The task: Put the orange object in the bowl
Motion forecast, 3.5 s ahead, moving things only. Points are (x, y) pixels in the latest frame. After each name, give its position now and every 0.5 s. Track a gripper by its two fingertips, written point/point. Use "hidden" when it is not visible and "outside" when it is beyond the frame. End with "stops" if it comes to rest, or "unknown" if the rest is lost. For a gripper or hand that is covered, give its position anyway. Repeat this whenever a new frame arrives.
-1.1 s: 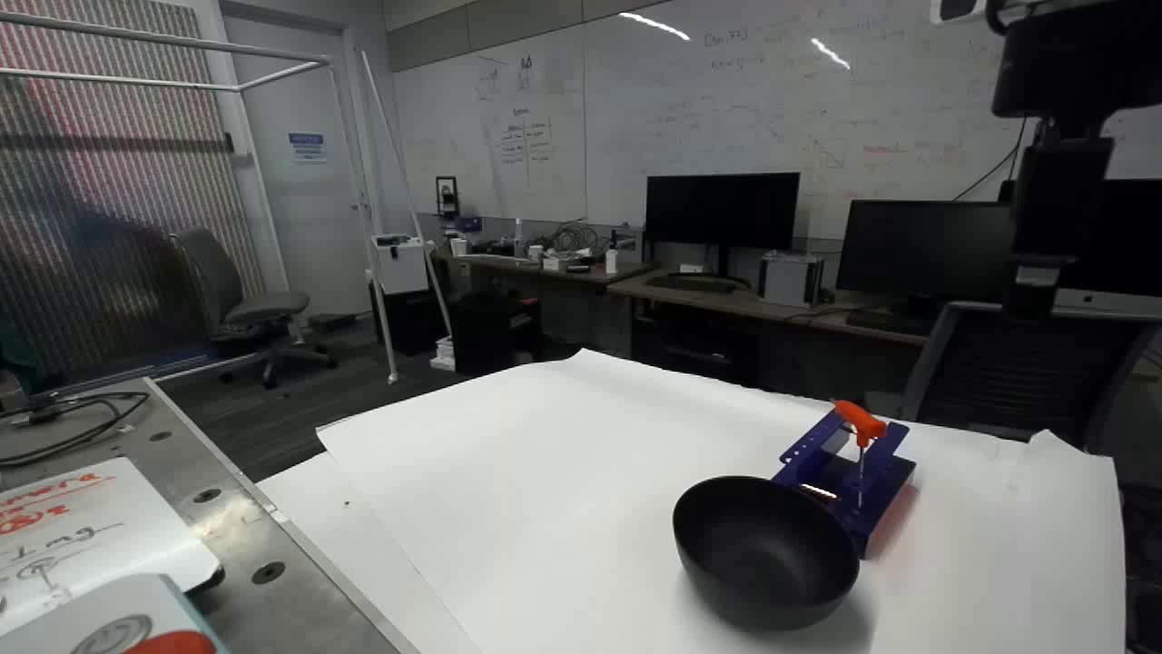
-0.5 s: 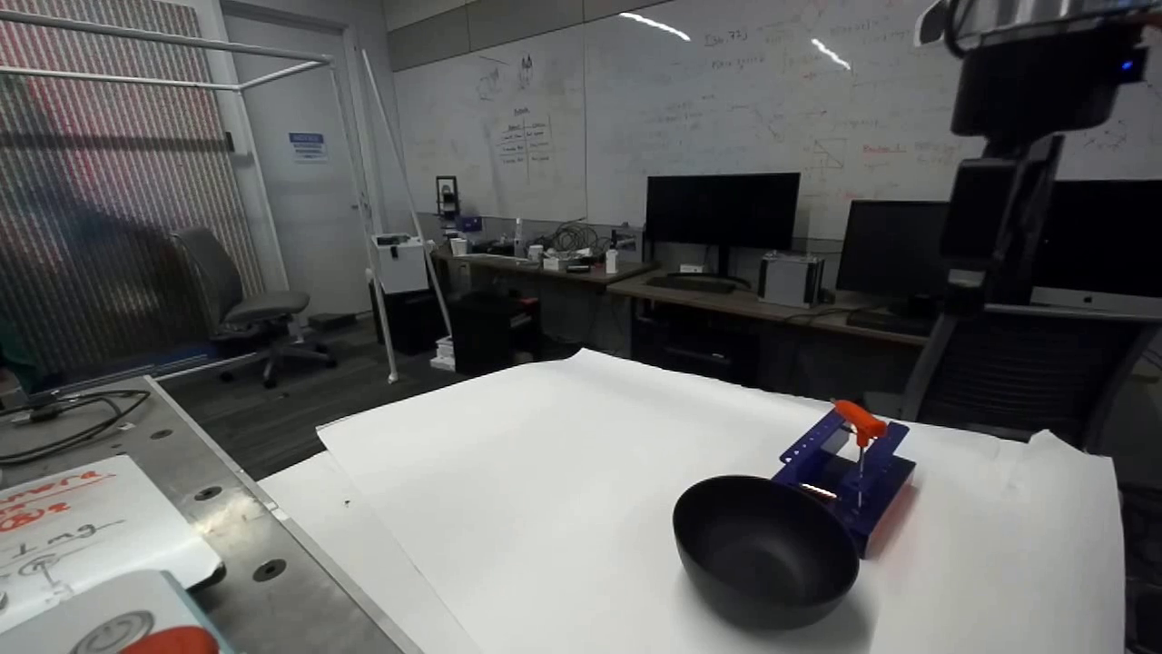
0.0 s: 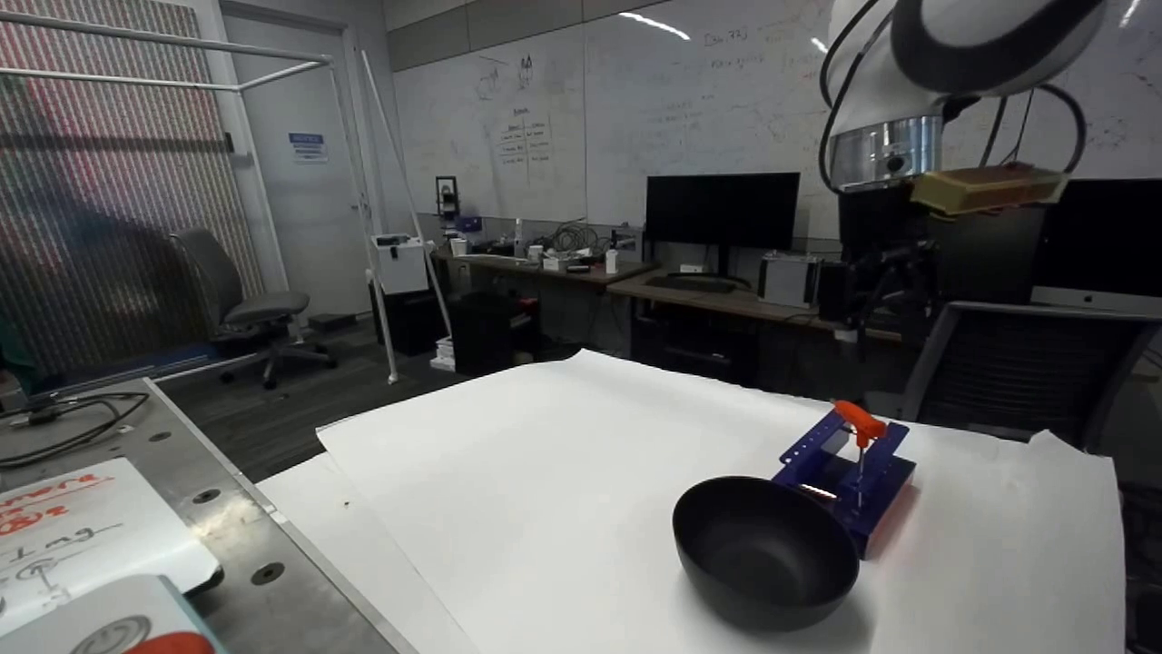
orange T-handle hex key: (861, 434) (861, 434) (874, 438) (894, 411) (915, 345) (874, 344) (805, 448) (790, 488)
gripper: (911, 344)/(857, 365) (890, 381)/(835, 401) (889, 417)/(863, 427) (894, 425)/(883, 430) (925, 337)/(915, 341) (886, 322)/(878, 318) (806, 439)/(799, 437) (793, 485)/(777, 486)

